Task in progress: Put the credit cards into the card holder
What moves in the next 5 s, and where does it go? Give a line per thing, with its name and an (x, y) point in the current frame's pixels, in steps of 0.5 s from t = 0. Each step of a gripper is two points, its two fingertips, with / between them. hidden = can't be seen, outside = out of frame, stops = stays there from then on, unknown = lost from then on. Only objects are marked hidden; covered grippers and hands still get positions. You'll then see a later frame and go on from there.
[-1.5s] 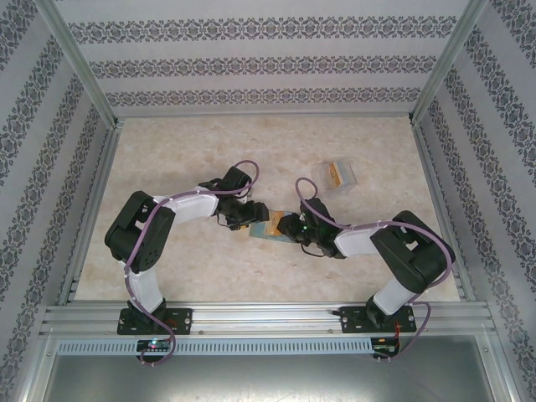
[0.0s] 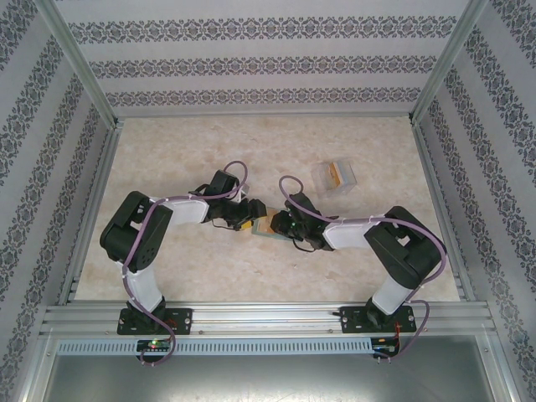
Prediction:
robot's left gripper: (255, 224)/(267, 217) (255, 224)/(268, 216) (249, 223)/(263, 215) (241, 224)/(257, 216) (241, 224)/(257, 216) (241, 224)/(257, 216) (240, 224)/(257, 216) (222, 212)/(240, 202) (229, 209)/(249, 201) (216, 209)/(243, 202) (206, 203)/(234, 196)
robot's right gripper: (273, 223)/(276, 224) (269, 223)/(274, 225) (276, 218)/(288, 220) (285, 226)/(299, 229) (283, 225)/(294, 229) (281, 224)/(288, 227) (274, 220)/(283, 222) (261, 216)/(270, 218) (310, 156)/(336, 161) (331, 172)/(360, 170) (340, 173)/(368, 171)

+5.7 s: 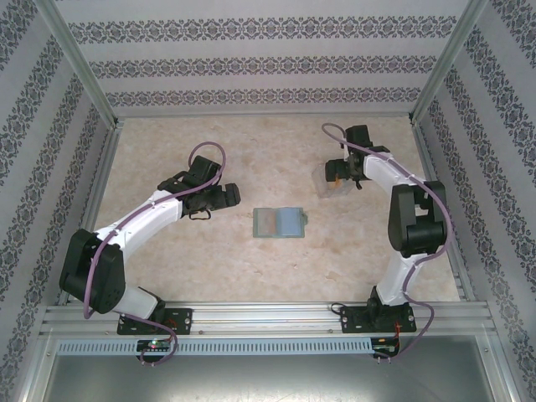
orange credit card: (334, 174) (337, 175) (338, 176) (334, 178) (320, 182) (293, 179) (268, 172) (261, 169) (264, 178) (268, 188) (273, 200)
clear plastic card box: (334, 178) (338, 178) (340, 178) (342, 178) stops
robot's left gripper: (205, 204)/(234, 198) (206, 204)/(234, 198) (206, 205)/(234, 199) (204, 205)/(233, 199) (220, 198)/(245, 192) (245, 186)/(263, 177) (261, 176)/(268, 171) (263, 172)/(264, 171) (265, 183)/(265, 183) (269, 194)/(270, 194) (258, 199)/(269, 198)
robot's right gripper: (334, 174)/(361, 173) (345, 169)/(374, 168) (348, 170)/(361, 170) (348, 168)/(348, 168) (338, 171)/(339, 171) (295, 186)/(295, 187) (269, 172)/(270, 172) (271, 172)/(274, 176) (277, 180)/(279, 180) (272, 194)/(273, 193) (276, 198)/(276, 198)

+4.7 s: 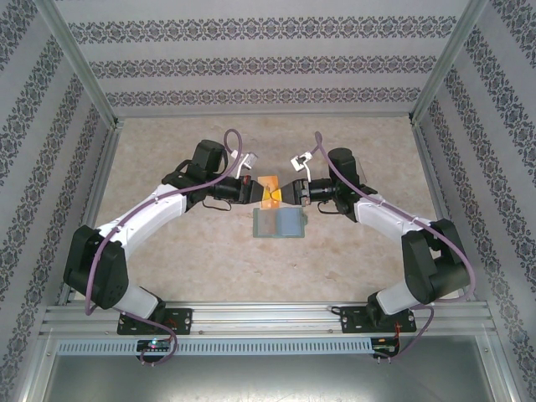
orange credit card: (269, 192) (276, 206) (283, 220) (283, 221) (280, 220) (278, 220) (277, 220) (277, 220) (277, 220) (276, 220) (271, 219)
robot's left gripper: (269, 197)/(269, 197) (246, 200)/(265, 198) (237, 216)/(258, 213) (241, 228)/(261, 223) (247, 227)/(260, 224) stops
robot's right gripper: (273, 195)/(273, 195) (280, 206)/(280, 206) (289, 224)/(289, 225) (287, 221)/(287, 221) (283, 220)/(284, 221) (281, 222)/(281, 222) (280, 221)/(280, 221) (280, 222)/(281, 222) (281, 223)/(281, 223) (279, 223)/(279, 223) (273, 222)/(274, 222)

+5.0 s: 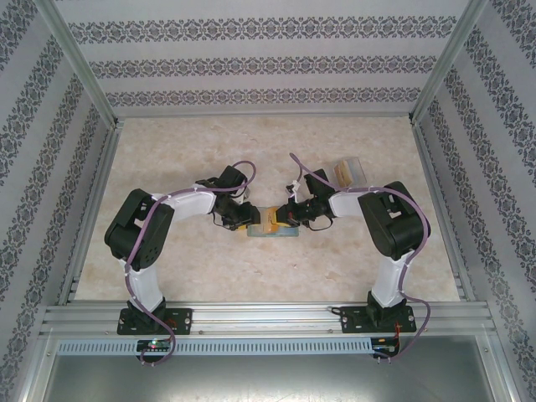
robot's right gripper: (273, 222)/(274, 222) (270, 221)/(270, 221) (274, 219)/(278, 221) (273, 224)/(277, 225) (270, 224)/(271, 224) (267, 224)/(269, 224) (276, 206)/(286, 207) (286, 216)/(300, 215) (291, 212)/(303, 211) (302, 209)/(305, 208) (292, 213)/(293, 213)

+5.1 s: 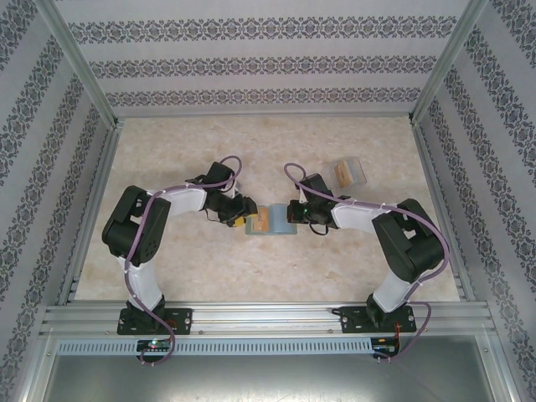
green card holder: (271, 219) (275, 218) (288, 219) (296, 221) stops
robot's left gripper: (247, 221)/(257, 215) (258, 215)/(266, 210) (279, 204)/(288, 199) (284, 208)/(293, 204) (297, 216)/(307, 213) (298, 218)/(308, 215) (296, 218)/(301, 216) (300, 215)/(304, 214) (299, 218)/(302, 218) (295, 213)/(300, 212) (287, 213)/(292, 212)
robot's right gripper: (289, 214)/(290, 214) (280, 213)/(281, 213) (296, 214)/(296, 214) (312, 216)/(313, 216) (317, 217)/(321, 219) (317, 211)/(339, 222) (313, 210)/(324, 217) (322, 207)/(330, 213) (314, 213)/(325, 221) (315, 218)/(323, 231) (312, 218)/(316, 235)

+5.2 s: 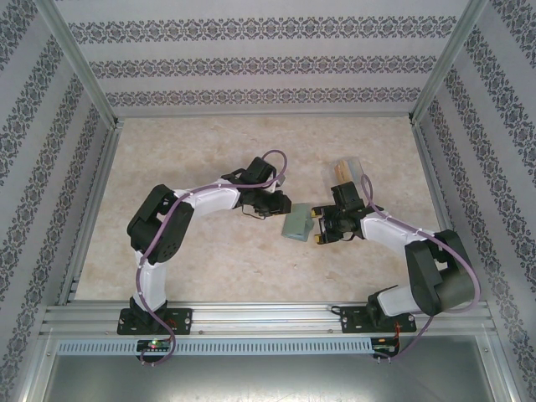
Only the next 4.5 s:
robot's left gripper: (285, 212)/(290, 211) (281, 212)/(286, 212) (279, 213)/(284, 213) (280, 213)/(286, 212) (289, 214)/(295, 214) (288, 216)/(295, 216) (288, 213)/(294, 213) (287, 212)/(293, 213) (290, 213)/(297, 214) (295, 218)/(301, 219)
robot's right gripper: (313, 217)/(316, 235) (308, 215)/(309, 230) (312, 219)/(312, 226) (319, 220)/(319, 231) (323, 215)/(325, 229) (316, 218)/(322, 238) (313, 218)/(316, 234) (314, 221)/(315, 227) (323, 220)/(323, 231) (326, 219)/(327, 235)

